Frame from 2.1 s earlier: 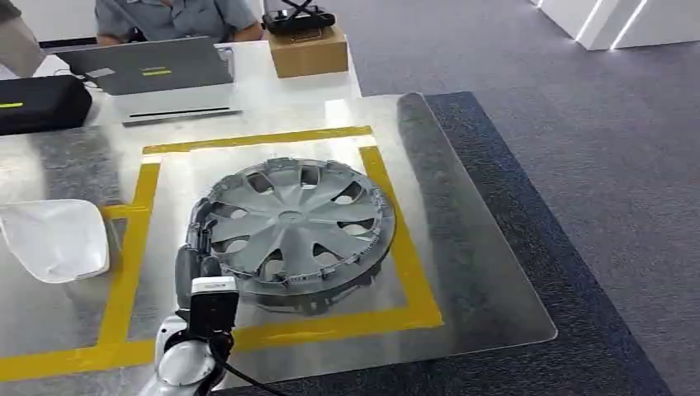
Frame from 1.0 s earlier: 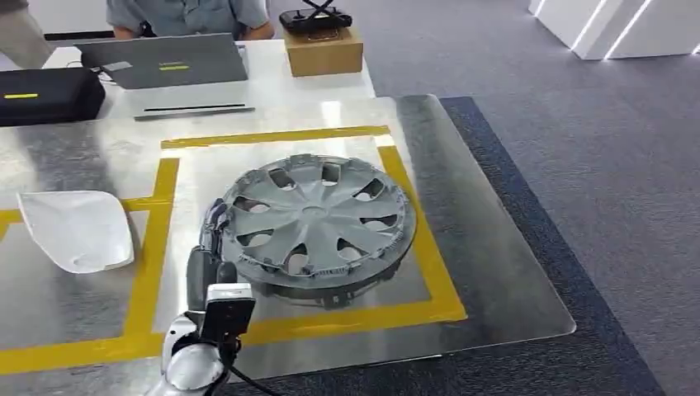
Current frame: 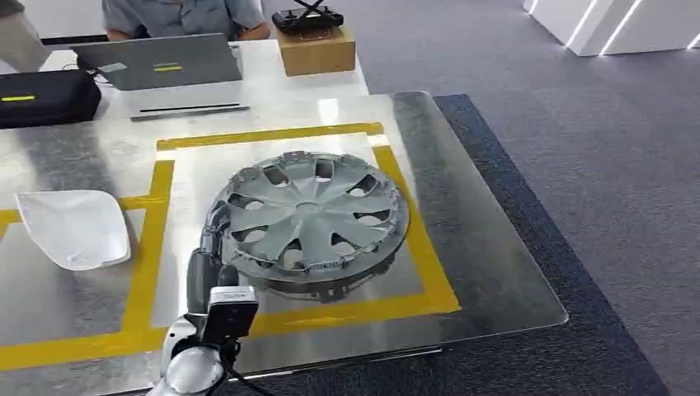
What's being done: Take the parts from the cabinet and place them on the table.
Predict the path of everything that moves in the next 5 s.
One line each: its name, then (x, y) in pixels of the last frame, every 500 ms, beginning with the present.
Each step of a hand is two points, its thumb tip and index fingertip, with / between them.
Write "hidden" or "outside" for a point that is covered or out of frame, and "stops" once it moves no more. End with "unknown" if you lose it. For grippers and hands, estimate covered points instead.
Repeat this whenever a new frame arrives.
left robot hand: (229, 266)/(223, 202) (236, 267)/(229, 200) (237, 267)/(231, 201) (238, 267)/(231, 201) (238, 266)/(231, 201) (237, 266)/(231, 201) (240, 266)/(232, 202) (241, 267)/(234, 202) (245, 265)/(240, 200) (254, 262)/(251, 196) (260, 259)/(258, 191)

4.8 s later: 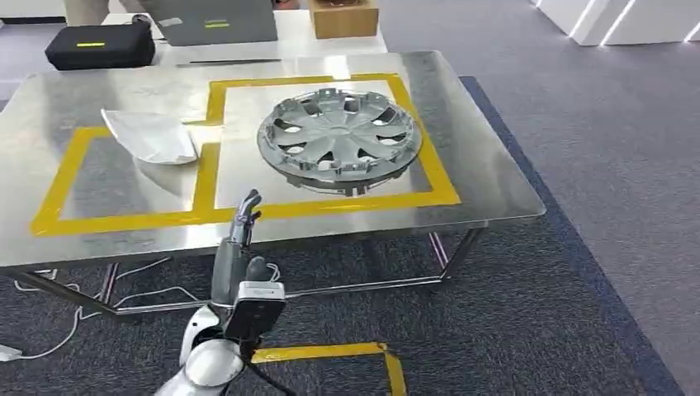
left robot hand: (258, 258)/(256, 191) (262, 260)/(260, 190) (266, 256)/(262, 189) (267, 257)/(265, 187) (260, 260)/(257, 193) (259, 264)/(257, 196) (260, 263)/(257, 194) (254, 264)/(250, 196) (253, 266)/(248, 199) (234, 270)/(227, 201) (227, 274)/(219, 206)

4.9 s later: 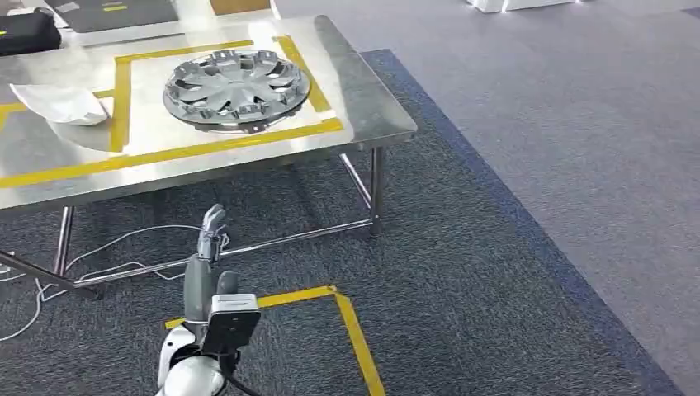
left robot hand: (227, 273)/(220, 206) (227, 275)/(218, 208) (228, 276)/(218, 209) (229, 276)/(220, 208) (228, 276)/(218, 209) (230, 276)/(221, 208) (231, 276)/(222, 208) (232, 276)/(223, 209) (236, 275)/(228, 208) (247, 274)/(241, 206) (250, 273)/(243, 205)

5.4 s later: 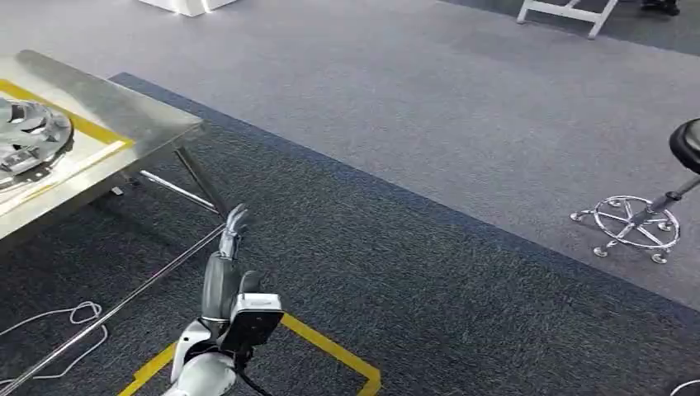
left robot hand: (252, 272)/(243, 205) (247, 272)/(240, 206) (253, 275)/(245, 209) (255, 278)/(248, 212) (263, 277)/(257, 213) (266, 277)/(261, 213) (269, 276)/(266, 213) (273, 277)/(271, 215) (277, 279)/(276, 217) (280, 282)/(280, 219) (282, 285)/(284, 222)

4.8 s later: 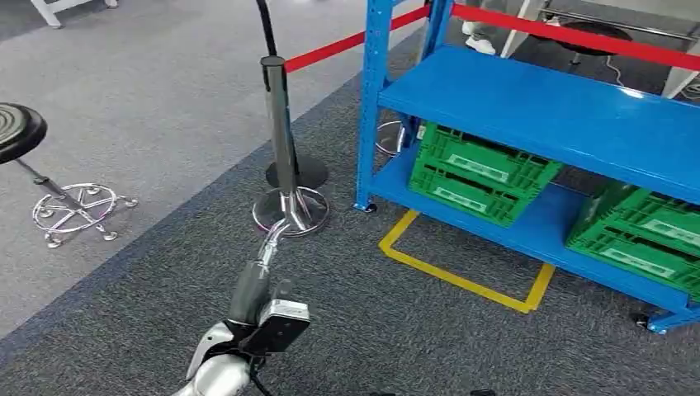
left robot hand: (283, 284)/(284, 221) (281, 286)/(284, 223) (287, 287)/(289, 224) (283, 288)/(285, 226) (280, 286)/(281, 225) (280, 284)/(280, 225) (283, 285)/(284, 226) (281, 285)/(282, 226) (277, 284)/(273, 226) (268, 275)/(256, 223) (263, 270)/(253, 224)

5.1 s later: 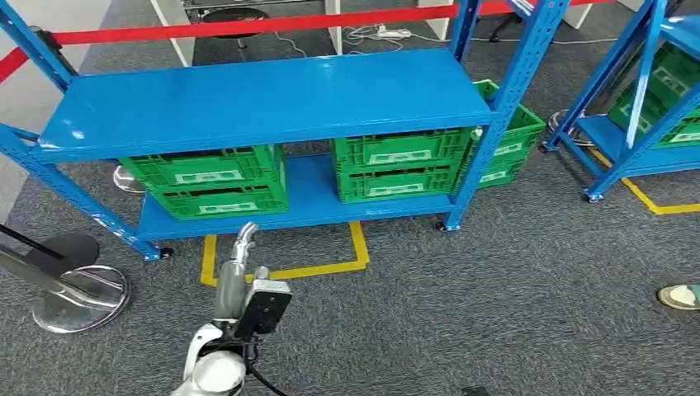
left robot hand: (262, 269)/(253, 224) (258, 265)/(251, 224) (253, 263)/(248, 226) (243, 263)/(242, 229) (239, 265)/(240, 233) (232, 268)/(236, 237) (225, 268)/(225, 238) (214, 269)/(210, 241) (187, 273)/(170, 249) (173, 287)/(147, 268) (145, 301)/(114, 292)
right robot hand: outside outside outside outside outside outside (459, 394)/(467, 381) (458, 392)/(466, 375) (453, 377)/(462, 359) (454, 385)/(460, 365) (452, 391)/(457, 370)

